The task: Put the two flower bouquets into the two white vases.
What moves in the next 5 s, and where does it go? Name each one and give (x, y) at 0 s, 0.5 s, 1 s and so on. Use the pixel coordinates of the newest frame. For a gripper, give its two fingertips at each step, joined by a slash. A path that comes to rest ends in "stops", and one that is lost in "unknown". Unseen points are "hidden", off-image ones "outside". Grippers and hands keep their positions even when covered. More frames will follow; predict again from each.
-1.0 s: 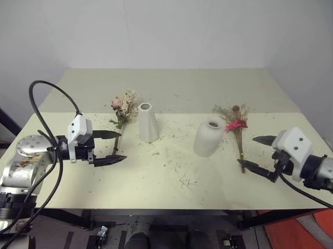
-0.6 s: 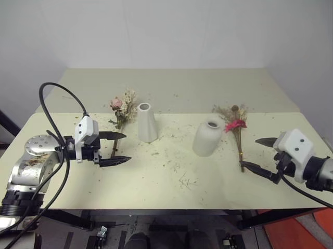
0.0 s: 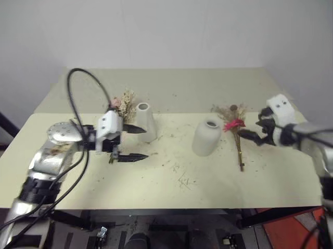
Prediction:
bouquet with magenta flowers and dried grass: (235, 127) (236, 126) (234, 123) (243, 89) (252, 54) (252, 51) (243, 67) (237, 89) (235, 88) (239, 87) (242, 87)
left gripper: (147, 132)/(149, 156) (163, 125)/(165, 149) (163, 128)/(165, 152) (161, 128)/(163, 152) (159, 128)/(161, 152) (155, 130)/(157, 153) (155, 130)/(157, 153) (155, 130)/(157, 153) (121, 121)/(139, 132) (111, 127)/(127, 133) (109, 128)/(121, 132)
right gripper: (255, 123)/(237, 133) (243, 114)/(232, 135) (241, 113)/(237, 132) (241, 94)/(237, 105) (241, 75)/(237, 78) (236, 81)/(231, 81) (226, 97)/(217, 98) (222, 115)/(201, 121) (222, 130)/(205, 145) (206, 126)/(191, 141) (206, 129)/(192, 143)

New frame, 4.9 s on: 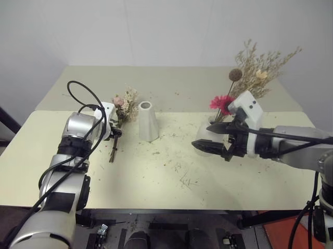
bouquet with pale pink roses and cream flowers: (122, 115) (124, 110) (99, 32) (107, 31) (115, 32) (121, 34) (127, 37) (133, 46) (138, 58) (144, 70) (139, 75)
left gripper: (108, 129)/(122, 133) (114, 125)/(120, 127) (112, 62)/(116, 62) (124, 57)/(127, 57) (133, 56)/(137, 57) (137, 61)/(141, 63) (141, 67)/(145, 68) (142, 73)/(147, 76) (142, 81)/(149, 85) (142, 88)/(152, 94) (128, 101)/(139, 115)
right gripper: (206, 129)/(191, 143) (208, 130)/(193, 144) (209, 122)/(194, 142) (215, 121)/(196, 140) (220, 119)/(199, 139) (219, 120)/(198, 140) (218, 120)/(197, 140) (218, 121)/(197, 142) (218, 122)/(197, 142) (218, 123)/(198, 143) (233, 126)/(212, 145)

